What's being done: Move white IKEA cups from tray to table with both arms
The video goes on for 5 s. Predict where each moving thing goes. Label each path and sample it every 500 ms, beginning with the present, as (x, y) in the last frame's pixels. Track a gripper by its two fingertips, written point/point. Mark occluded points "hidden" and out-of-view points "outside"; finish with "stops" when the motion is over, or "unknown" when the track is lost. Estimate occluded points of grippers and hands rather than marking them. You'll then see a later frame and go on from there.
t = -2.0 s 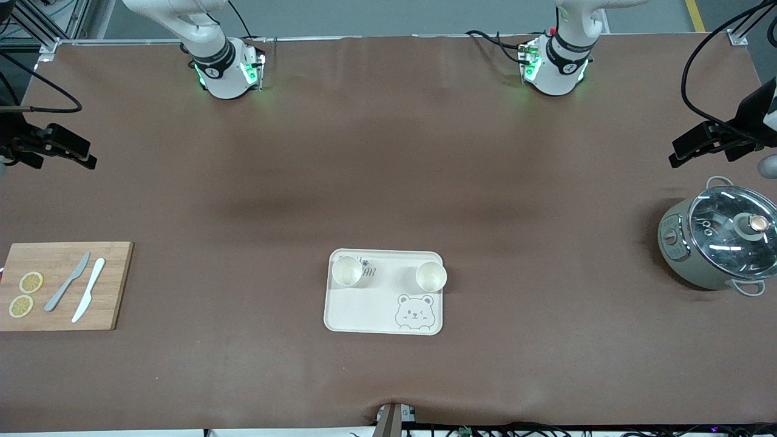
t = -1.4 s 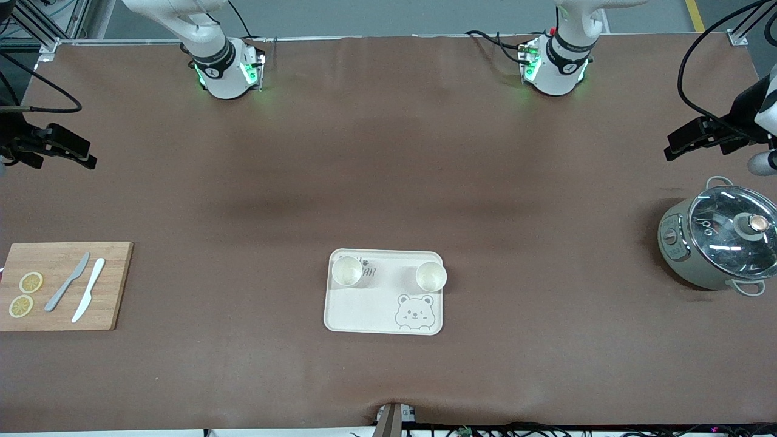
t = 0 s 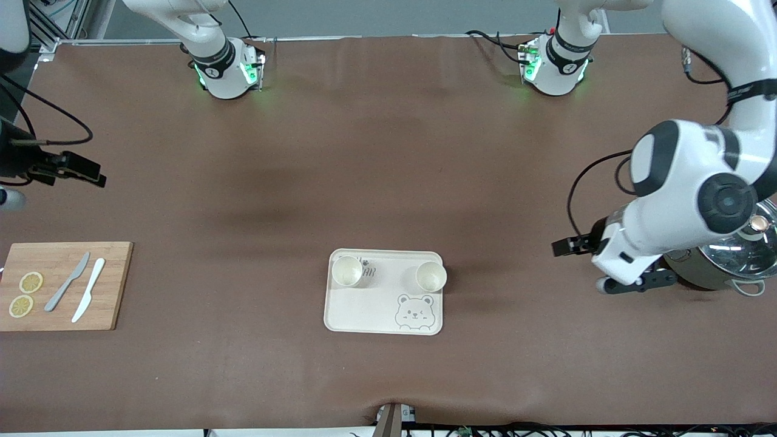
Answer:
white cup: (347, 271) (347, 271) (347, 271) (347, 271) (347, 271) (347, 271) (347, 271) (347, 271) (341, 273) (279, 265) (221, 246)
white cup: (431, 276) (431, 276) (431, 276) (431, 276) (431, 276) (431, 276) (437, 282) (490, 288) (531, 276) (556, 254) (575, 245)
robot's left gripper: (557, 252)/(597, 246) (495, 261)/(532, 254) (468, 270)/(504, 262) (442, 274)/(474, 268) (443, 274)/(461, 272) (443, 272)/(444, 272) (448, 281)/(449, 281) (504, 285)/(505, 285) (544, 273)/(546, 272) (568, 251)/(569, 250) (588, 242)/(589, 241)
robot's right gripper: (56, 181)/(103, 182) (78, 207)/(121, 210) (132, 240)/(167, 244) (186, 250)/(219, 261) (248, 263)/(278, 279) (292, 258)/(320, 275) (319, 253)/(340, 265) (334, 259)/(338, 262) (332, 264)/(332, 264) (266, 259)/(267, 259) (205, 243)/(205, 243)

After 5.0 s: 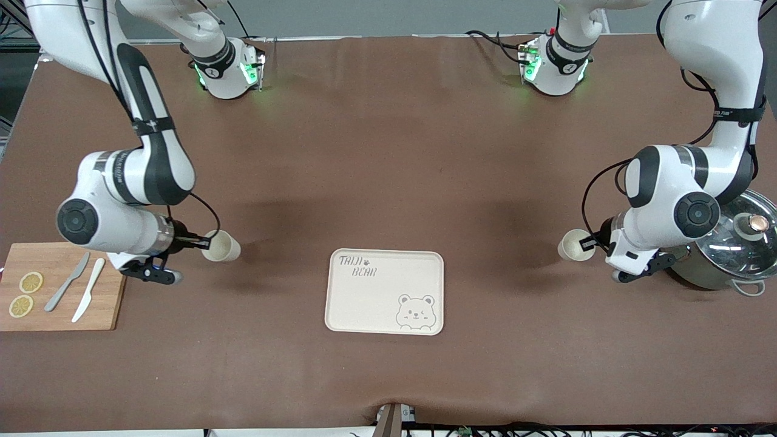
white cup: (221, 246) (182, 233) (177, 225) stops
robot's left gripper: (588, 242)/(589, 241) (582, 239)/(583, 238) (580, 243)/(581, 243) (576, 251)/(599, 243) (630, 242)/(671, 234) (671, 238)/(719, 228) (672, 232)/(719, 221) (709, 209)/(762, 197) (702, 192)/(755, 181) (696, 155)/(749, 146) (690, 150)/(742, 141)
robot's right gripper: (205, 243)/(206, 243) (159, 231)/(159, 231) (160, 223)/(161, 223) (147, 223)/(163, 223) (101, 239)/(136, 236) (44, 251)/(89, 244) (27, 187)/(73, 187) (42, 154)/(90, 158) (37, 147)/(86, 152) (40, 147)/(88, 151) (31, 148)/(80, 153)

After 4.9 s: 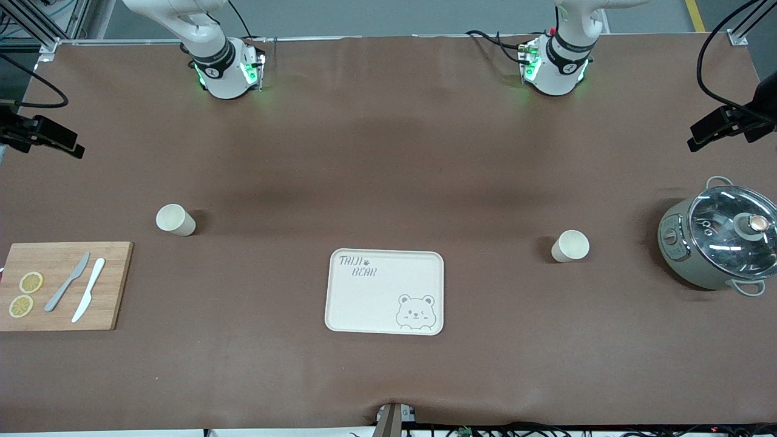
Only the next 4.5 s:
robot's left gripper: (692, 148)/(744, 139) (689, 154)/(741, 145) (686, 163)/(738, 155) (685, 166)/(736, 158) (684, 166)/(734, 158) (661, 165)/(712, 160) (640, 163)/(691, 161) (644, 162)/(694, 160) (646, 165)/(696, 162) (654, 165)/(707, 161)

